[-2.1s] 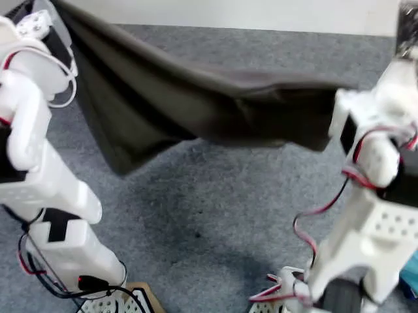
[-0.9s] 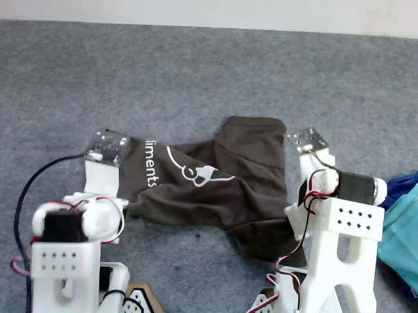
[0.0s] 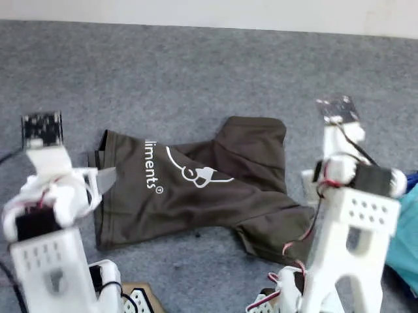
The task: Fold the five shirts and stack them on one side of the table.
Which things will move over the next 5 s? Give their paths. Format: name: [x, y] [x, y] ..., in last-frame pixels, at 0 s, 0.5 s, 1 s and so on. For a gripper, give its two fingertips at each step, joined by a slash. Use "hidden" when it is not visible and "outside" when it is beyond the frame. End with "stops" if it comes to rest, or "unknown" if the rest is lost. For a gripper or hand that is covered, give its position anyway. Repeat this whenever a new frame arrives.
dark brown printed T-shirt: [201, 188] [201, 188] [201, 188] [201, 188] [202, 181] [203, 168] [205, 157] [210, 150] [210, 143] [210, 144] [209, 147]
left gripper: [71, 190]/[116, 176] [97, 150]/[132, 147] [105, 153]/[138, 153] [110, 155]/[140, 155] [110, 145]/[125, 145] [108, 131]/[118, 130] [106, 120]/[117, 119] [106, 121]/[140, 118] [109, 122]/[147, 119] [115, 113]/[150, 106] [120, 99]/[155, 84]
right gripper: [304, 196]/[329, 197] [281, 146]/[304, 145] [268, 140]/[289, 139] [267, 136]/[283, 135] [280, 124]/[288, 124] [288, 106]/[295, 106] [296, 88]/[302, 88] [302, 66]/[307, 66] [294, 58]/[299, 59] [297, 65]/[302, 66] [296, 71]/[301, 72]

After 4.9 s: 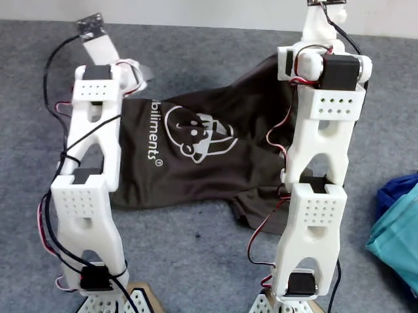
dark brown printed T-shirt: [209, 146] [210, 150] [212, 155] [213, 159] [213, 159] [212, 159] [212, 160] [212, 160] [212, 160] [214, 161] [215, 164]
left gripper: [119, 95]/[153, 78] [127, 116]/[159, 105] [135, 136]/[165, 131] [140, 152]/[168, 151] [137, 146]/[157, 145] [134, 140]/[147, 140] [131, 133]/[138, 132] [128, 119]/[134, 118] [127, 111]/[133, 110] [133, 124]/[153, 122] [131, 132]/[158, 129]
right gripper: [296, 70]/[301, 71] [295, 73]/[300, 74] [294, 76]/[299, 76] [292, 78]/[298, 79] [291, 80]/[297, 81] [290, 82]/[295, 83] [290, 83]/[295, 84] [291, 83]/[296, 84] [292, 83]/[298, 84] [305, 86]/[310, 86] [306, 105]/[311, 106]

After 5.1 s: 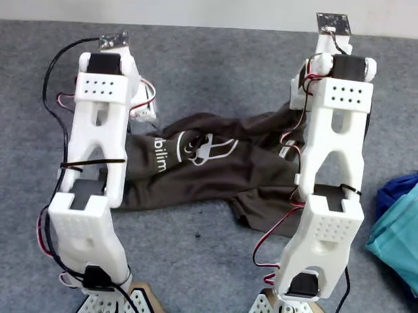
dark brown printed T-shirt: [215, 164] [215, 164] [215, 164] [215, 163] [214, 155] [213, 150] [213, 150] [214, 147] [214, 146] [212, 149] [212, 150]
left gripper: [130, 133]/[159, 130] [134, 136]/[161, 134] [141, 144]/[162, 143] [144, 143]/[150, 143] [143, 114]/[148, 113] [141, 93]/[152, 90] [138, 105]/[171, 96] [135, 104]/[161, 96] [132, 100]/[139, 98] [132, 102]/[146, 97] [134, 109]/[163, 98]
right gripper: [306, 110]/[311, 110] [306, 110]/[311, 110] [306, 106]/[312, 107] [306, 106]/[312, 107] [308, 97]/[313, 98] [309, 90]/[314, 90] [310, 88]/[315, 89] [323, 78]/[328, 78] [323, 76]/[330, 77] [304, 91]/[319, 92] [293, 104]/[318, 105]

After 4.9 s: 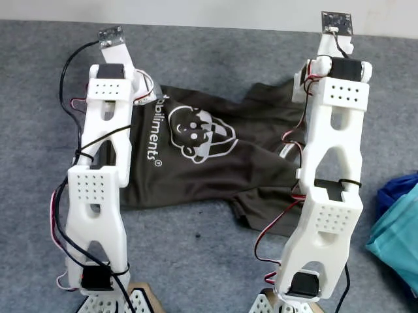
left gripper: [133, 108]/[163, 97] [135, 113]/[164, 104] [135, 116]/[164, 109] [135, 118]/[163, 112] [135, 118]/[163, 112] [142, 114]/[154, 112] [142, 102]/[148, 101] [139, 105]/[152, 102] [135, 113]/[157, 107] [134, 112]/[156, 105] [135, 97]/[145, 95]
right gripper: [293, 103]/[318, 104] [291, 106]/[315, 107] [289, 105]/[313, 106] [287, 106]/[310, 107] [291, 109]/[304, 110] [298, 105]/[305, 106] [309, 85]/[314, 85] [316, 83]/[321, 83] [322, 87]/[327, 88] [324, 90]/[330, 90] [323, 91]/[328, 92]

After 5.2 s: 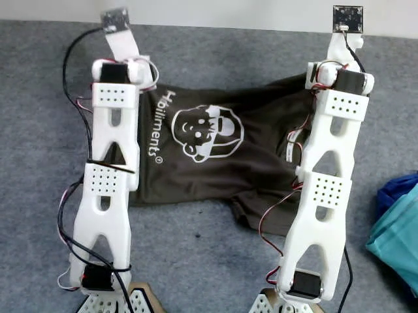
dark brown printed T-shirt: [216, 146] [216, 146] [219, 145] [221, 146] [221, 146] [221, 146] [221, 144] [220, 141] [221, 149] [215, 169] [217, 178]
left gripper: [136, 93]/[142, 91] [137, 94]/[143, 93] [138, 105]/[166, 95] [151, 110]/[158, 109] [152, 110]/[157, 110] [151, 109]/[157, 108] [149, 99]/[155, 99] [146, 94]/[151, 94] [149, 110]/[155, 110] [146, 139]/[152, 140] [144, 164]/[150, 165]
right gripper: [322, 91]/[327, 92] [320, 91]/[325, 91] [308, 93]/[314, 94] [291, 102]/[312, 104] [295, 109]/[308, 111] [300, 114]/[306, 115] [306, 102]/[312, 103] [318, 89]/[323, 90] [327, 92]/[333, 93] [319, 129]/[324, 131] [310, 169]/[315, 170]

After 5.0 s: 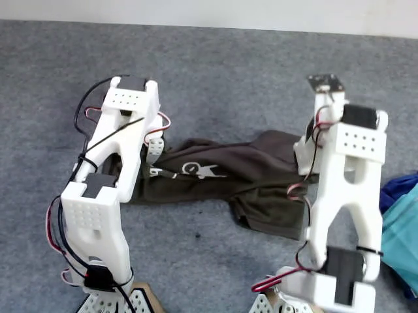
left gripper: [144, 166]/[150, 166] [131, 162]/[150, 160] [118, 158]/[150, 153] [130, 162]/[157, 162] [125, 157]/[131, 157] [120, 158]/[141, 155] [124, 159]/[138, 157] [128, 160]/[135, 160] [128, 174]/[134, 173] [131, 204]/[137, 204] [127, 214]/[133, 214]
right gripper: [310, 171]/[315, 172] [310, 180]/[322, 182] [310, 189]/[329, 191] [304, 174]/[329, 175] [304, 174]/[329, 175] [300, 183]/[324, 185] [306, 186]/[321, 187] [312, 189]/[319, 190] [311, 193]/[317, 193] [305, 207]/[310, 207] [300, 207]/[306, 207]

